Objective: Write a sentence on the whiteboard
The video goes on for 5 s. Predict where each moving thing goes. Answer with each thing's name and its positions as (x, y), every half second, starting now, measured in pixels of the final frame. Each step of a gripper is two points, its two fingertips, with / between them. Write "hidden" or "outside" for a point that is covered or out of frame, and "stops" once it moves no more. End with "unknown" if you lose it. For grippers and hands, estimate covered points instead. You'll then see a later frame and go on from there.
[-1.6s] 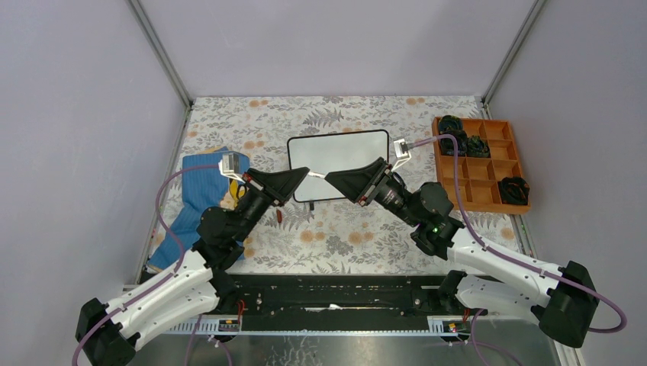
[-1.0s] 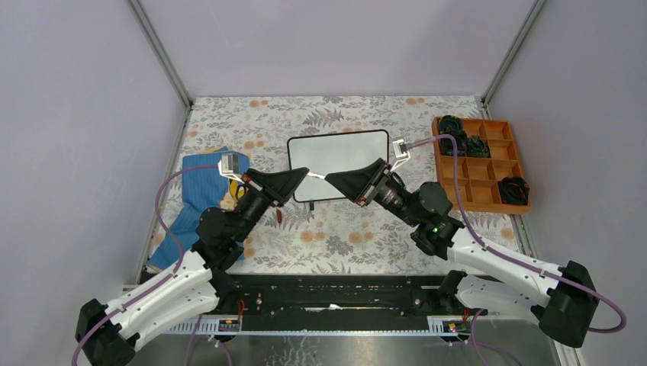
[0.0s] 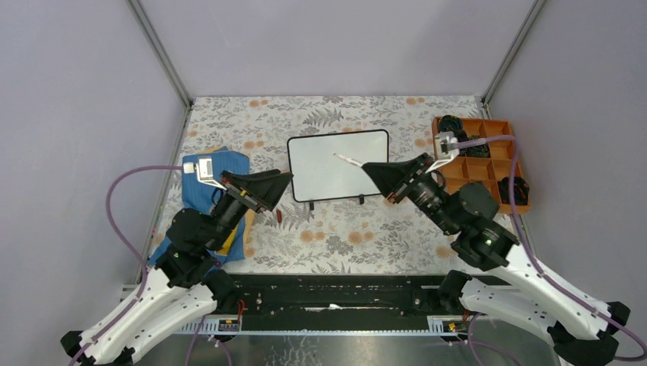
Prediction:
white marker pen: (358, 165) (366, 169) (371, 172) (364, 176) (358, 181) (363, 186) (367, 188) (371, 191) stops
robot's left gripper: (285, 173)/(295, 175) (277, 168)/(302, 174) (288, 169)/(313, 177) (281, 151)/(302, 150) (286, 172)/(303, 170) (297, 190)/(316, 191) (293, 196)/(307, 194) (306, 214)/(320, 213) (308, 211)/(319, 210) (313, 209)/(320, 209) (317, 209)/(318, 209)
robot's right gripper: (363, 165)/(365, 164) (380, 172)/(383, 171) (373, 172)/(376, 171) (358, 173)/(361, 172) (361, 181)/(364, 179) (366, 185)/(369, 184) (370, 188)/(373, 186) (374, 191)/(377, 190) stops

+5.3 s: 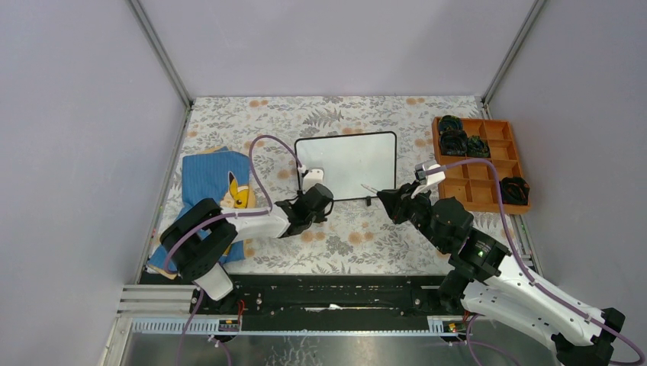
white marker pen: (375, 192) (376, 192) (376, 192) (376, 192) (378, 193) (377, 193) (371, 193) (366, 192) (362, 190) (354, 189) (344, 191)
robot's left gripper: (321, 210)/(322, 210) (327, 211)/(328, 211) (328, 213)/(329, 213) (329, 215)/(331, 215) (324, 212)/(336, 212) (292, 178)/(314, 178) (295, 162)/(312, 164) (296, 161)/(303, 162) (302, 167)/(306, 169) (306, 172)/(308, 173) (310, 174)/(312, 175)
robot's right gripper: (379, 192)/(382, 191) (380, 193)/(383, 192) (380, 193)/(382, 192) (380, 193)/(382, 192) (381, 194)/(384, 192) (381, 193)/(383, 192) (372, 194)/(375, 193) (371, 192)/(373, 190) (365, 190)/(368, 189) (356, 189)/(359, 188) (347, 190)/(350, 188)

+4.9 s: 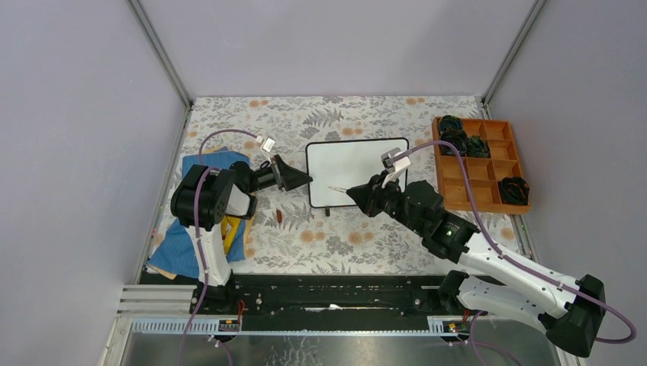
white marker pen: (346, 191) (341, 190) (338, 190) (341, 183) (344, 170) (333, 164) stops
robot's right gripper: (348, 190)/(351, 189) (343, 189)/(345, 187) (341, 189)/(343, 188) (342, 184)/(344, 183) (347, 170)/(349, 169) (334, 163)/(337, 162) stops

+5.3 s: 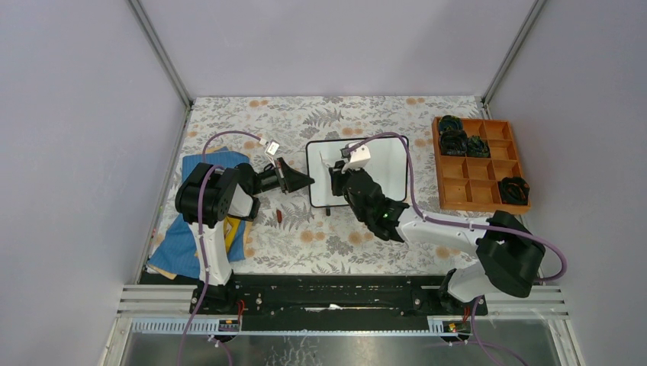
robot's right gripper: (331, 168)/(334, 167) (333, 172)/(335, 172) (339, 172)/(342, 171) (341, 172)/(344, 171) (338, 165)/(341, 165) (341, 167)/(344, 166) (340, 168)/(343, 167) (341, 170)/(344, 169) (343, 170)/(346, 169) (345, 166)/(348, 165) (343, 164)/(346, 164)

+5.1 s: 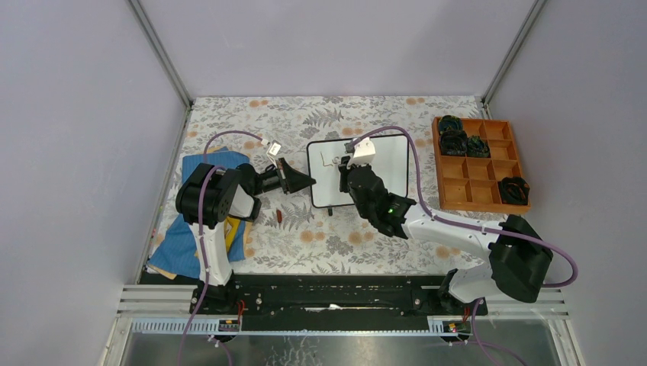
white marker pen: (340, 166) (343, 167) (349, 166) (351, 167) (349, 166) (347, 164) (349, 167) (350, 169) (354, 170) (360, 169) (365, 169)
robot's right gripper: (342, 165)/(345, 164) (339, 167)/(342, 166) (354, 166)/(357, 165) (353, 166)/(356, 165) (350, 165)/(353, 165) (348, 163)/(351, 163) (351, 165)/(354, 165) (353, 169)/(356, 169) (355, 165)/(358, 165) (356, 161)/(359, 160) (367, 166)/(371, 166)

